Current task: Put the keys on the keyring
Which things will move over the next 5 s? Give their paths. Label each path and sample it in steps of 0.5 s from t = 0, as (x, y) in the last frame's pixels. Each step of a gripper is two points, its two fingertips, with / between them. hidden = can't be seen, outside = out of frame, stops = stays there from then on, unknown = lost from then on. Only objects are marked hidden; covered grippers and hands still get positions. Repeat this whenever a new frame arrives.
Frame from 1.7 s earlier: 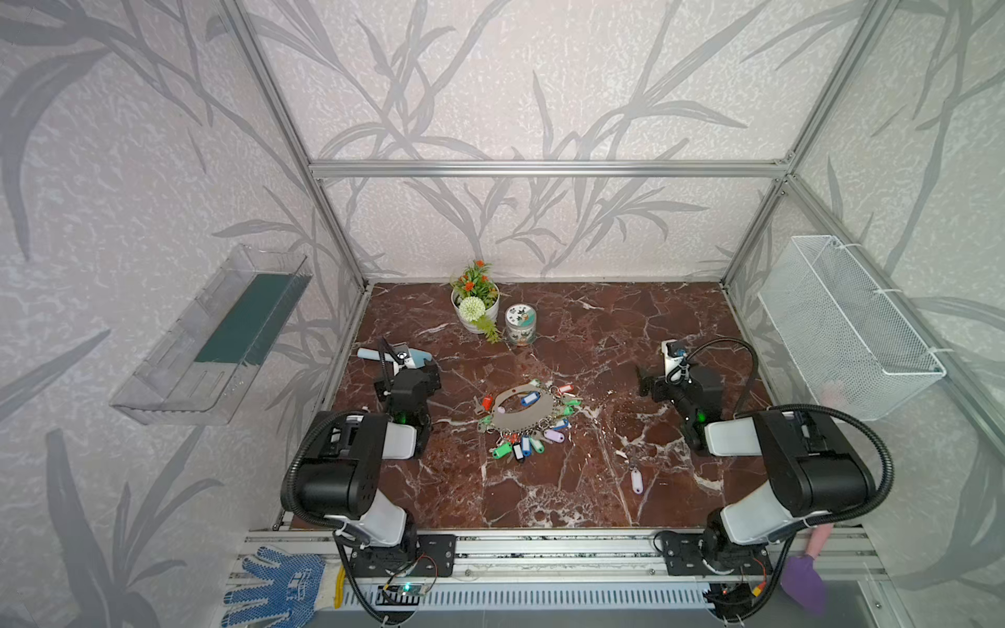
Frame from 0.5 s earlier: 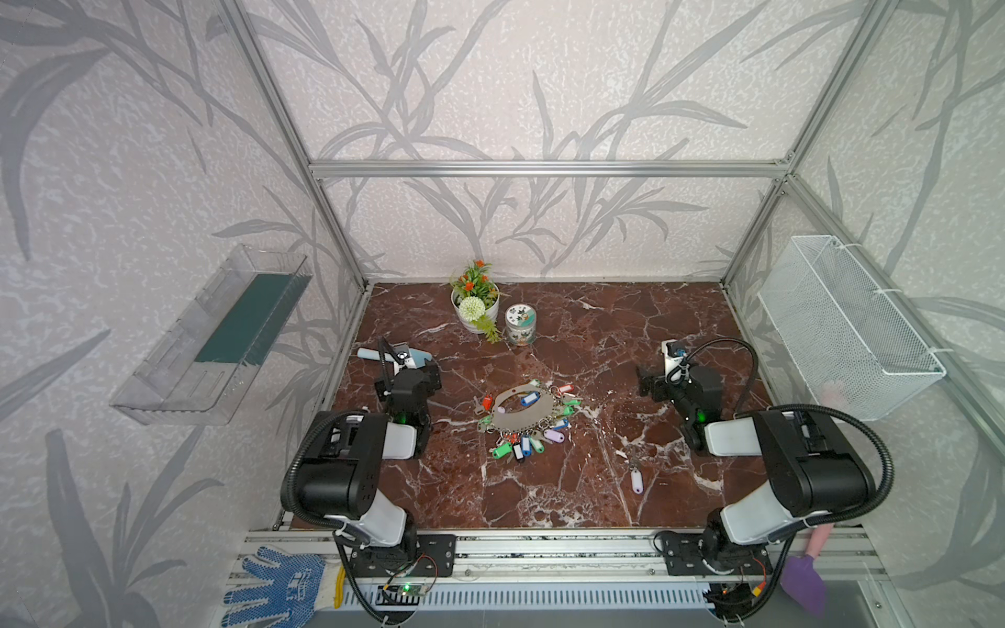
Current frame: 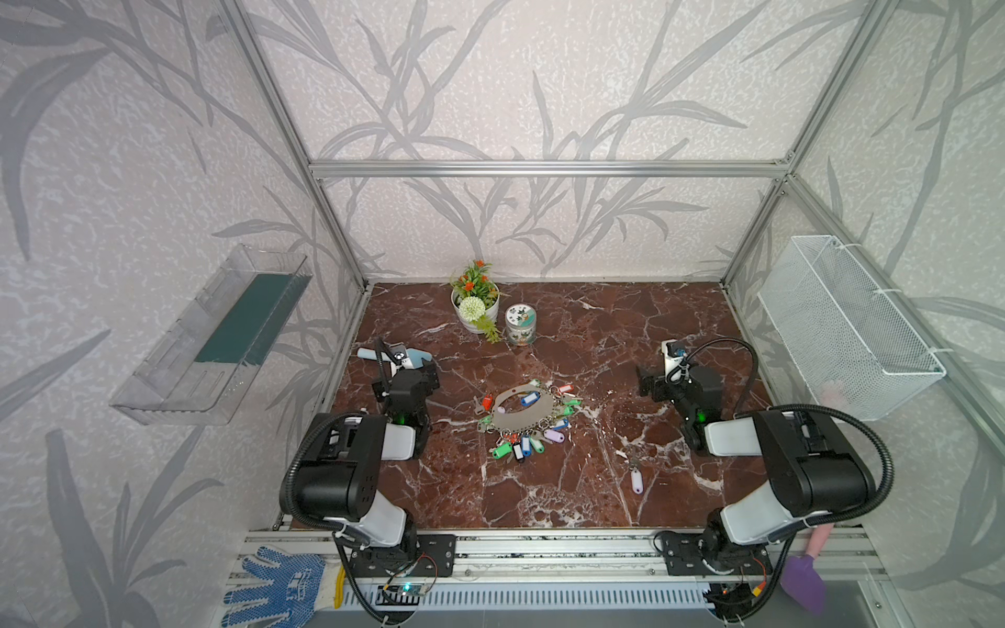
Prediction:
metal keyring plate with colored tags: (526, 416) (526, 416) (526, 416) (526, 416) (526, 416) (526, 416) (526, 416) (526, 416) (527, 416) (546, 411) (568, 404)
left gripper: (389, 364)/(433, 366) (406, 358)/(439, 366) (423, 352)/(444, 366) (453, 365)/(467, 379) (473, 377)/(483, 390) (473, 379)/(480, 393) (471, 382)/(479, 394) (471, 382)/(479, 394) (470, 382)/(477, 394) (484, 391)/(496, 402) (502, 402)/(518, 412)
right gripper: (638, 377)/(659, 366) (662, 373)/(682, 362) (687, 370)/(705, 358) (623, 401)/(637, 389) (552, 427)/(561, 415) (525, 427)/(531, 413) (530, 430)/(535, 417) (531, 428)/(535, 420) (533, 426)/(536, 422) (553, 409)/(557, 407) (578, 387)/(582, 387)

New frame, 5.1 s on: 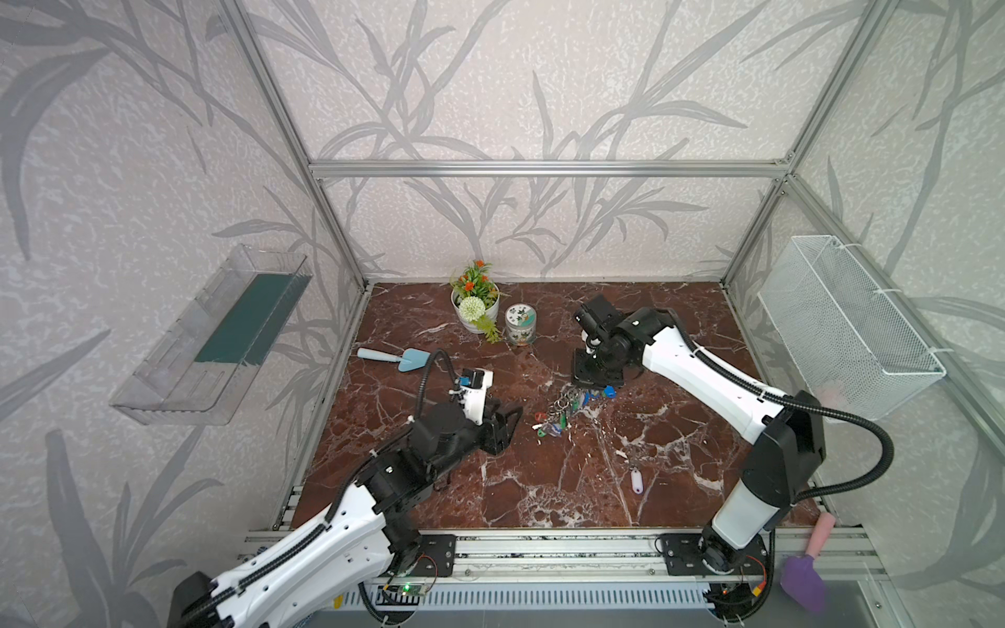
metal keyring plate with colored tags: (572, 403) (582, 410) (581, 420) (573, 425) (570, 425) (570, 424) (570, 424) (570, 424) (570, 423) (568, 417) (566, 410)
left gripper: (504, 403)/(521, 413) (522, 402)/(537, 411) (528, 409)/(541, 415) (524, 418)/(536, 424) (521, 422)/(533, 428) (520, 422)/(532, 429) (522, 422)/(533, 429) (524, 422)/(534, 429) (525, 422)/(535, 429) (529, 421)/(540, 428) (542, 419)/(555, 427)
right gripper: (581, 385)/(586, 385) (589, 394)/(594, 394) (585, 407)/(590, 407) (570, 421)/(574, 421) (561, 427)/(566, 427) (561, 427)/(565, 427) (561, 426)/(565, 426) (561, 425)/(565, 425) (561, 424)/(565, 424) (562, 410)/(567, 410) (567, 389)/(572, 390)

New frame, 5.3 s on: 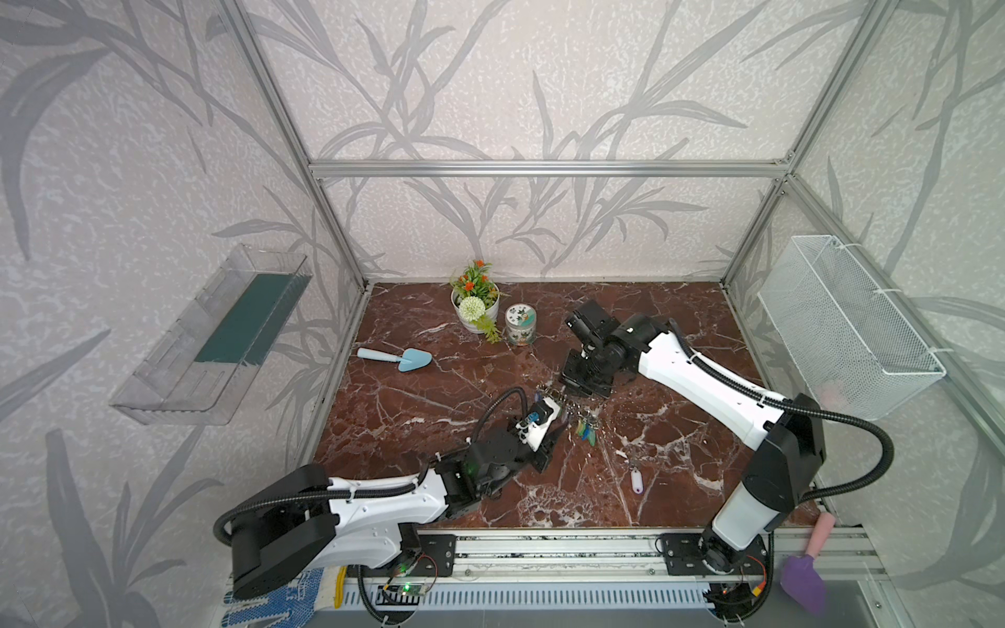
left gripper: (554, 419)/(567, 427) (554, 418)/(568, 425) (553, 416)/(567, 422) (553, 417)/(566, 422) (554, 417)/(566, 422) (554, 418)/(565, 422) (554, 418)/(564, 421) (556, 413)/(561, 414) (553, 408)/(556, 410) (553, 396)/(556, 397) (553, 369)/(556, 372)
right gripper: (570, 389)/(575, 391) (568, 400)/(573, 402) (568, 402)/(573, 403) (568, 402)/(573, 403) (567, 402)/(572, 403) (567, 402)/(572, 403) (567, 402)/(572, 403) (565, 394)/(575, 396) (570, 383)/(579, 372) (576, 377)/(583, 369) (575, 367)/(579, 361)

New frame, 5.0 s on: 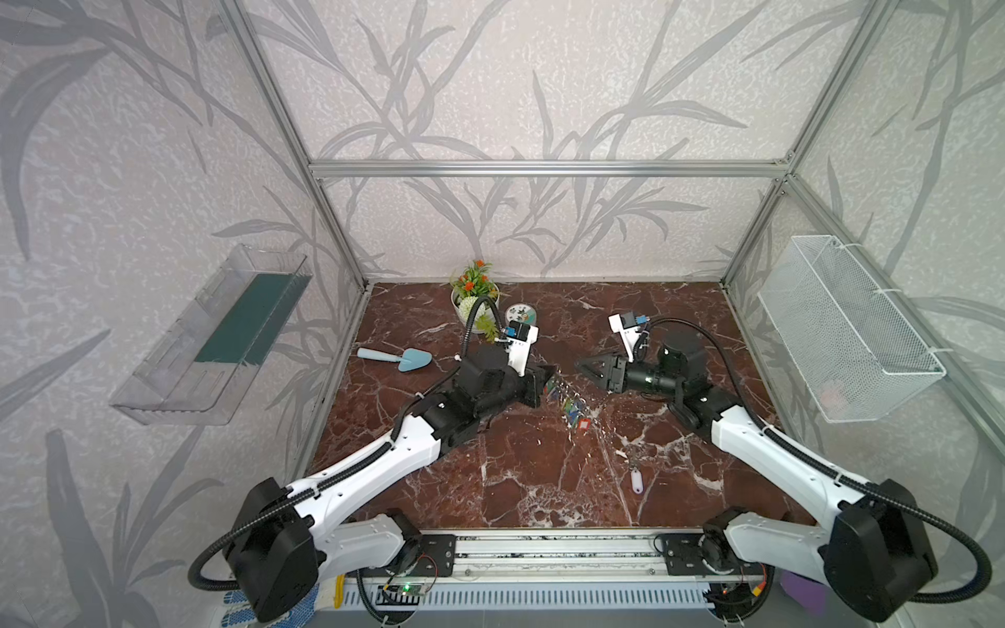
metal keyring plate with colored tags: (572, 403) (575, 400) (576, 397) (574, 396) (573, 400) (575, 399) (574, 398) (573, 397) (571, 395) (567, 394) (549, 397)
left gripper: (553, 369)/(556, 372) (555, 366)/(558, 370) (556, 363)/(559, 366) (556, 360)/(559, 363) (558, 364)/(561, 367) (561, 361)/(564, 364) (560, 359)/(563, 362) (557, 357)/(560, 361) (551, 355)/(553, 359) (542, 352)/(543, 358) (555, 363)/(557, 372)
right gripper: (575, 367)/(579, 361) (571, 366)/(574, 360) (568, 364)/(571, 359) (568, 360)/(571, 355) (580, 348)/(583, 343) (570, 360)/(572, 357) stops

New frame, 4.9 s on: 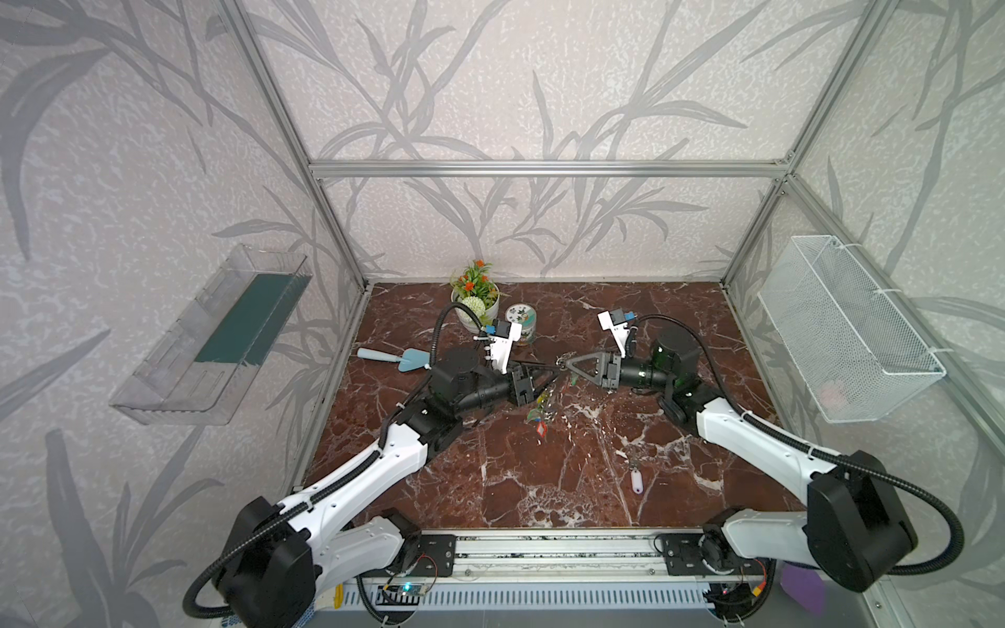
metal keyring plate with colored tags: (546, 397) (557, 395) (558, 395) (558, 395) (556, 396) (555, 396) (556, 396) (558, 396) (560, 405) (562, 416) (569, 421)
left gripper: (556, 364)/(557, 374) (552, 359)/(556, 367) (542, 354)/(546, 361) (531, 348)/(535, 355) (552, 355)/(554, 361) (560, 359)/(561, 364) (562, 361)/(564, 366) (562, 362)/(564, 365) (565, 373)/(567, 376) (562, 384)/(563, 387) (557, 392)/(558, 395)
right gripper: (562, 363)/(564, 360) (566, 363)/(568, 360) (567, 362)/(568, 359) (567, 361)/(568, 358) (567, 361)/(568, 358) (567, 361)/(568, 358) (567, 361)/(569, 358) (569, 361)/(571, 358) (581, 357)/(584, 352) (603, 374)/(607, 368) (623, 400)/(628, 394)

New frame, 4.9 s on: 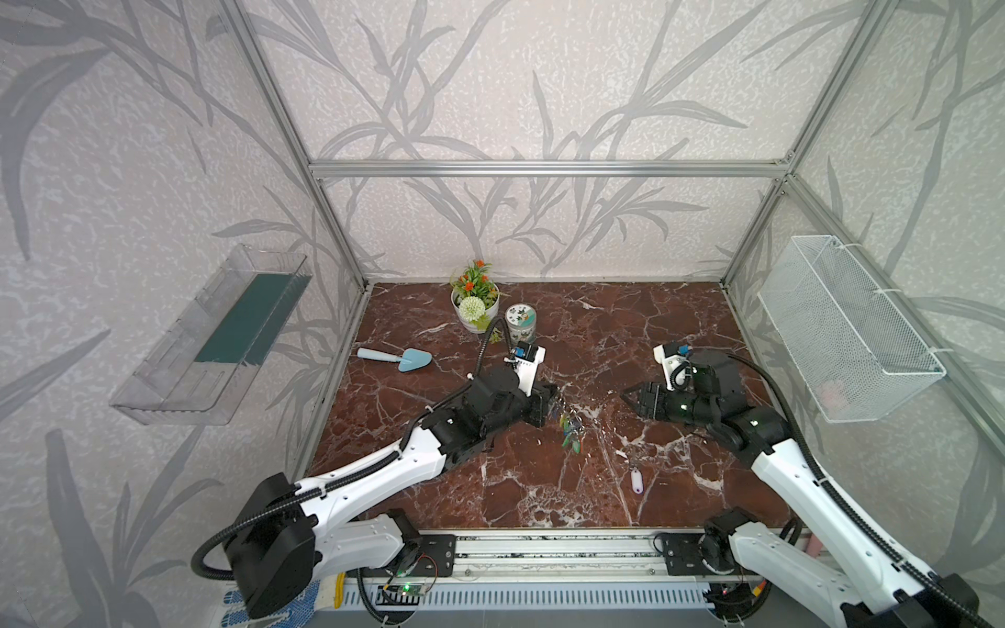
key with lilac tag: (634, 476) (634, 476) (634, 476) (634, 476) (634, 476) (630, 470) (627, 463) stops
right gripper: (620, 397)/(625, 391) (634, 424)/(638, 415) (632, 457)/(636, 446) (629, 465)/(635, 456) (630, 465)/(634, 460) (627, 461)/(630, 456) (623, 457)/(627, 452) (620, 454)/(626, 449) (619, 445)/(626, 441) stops

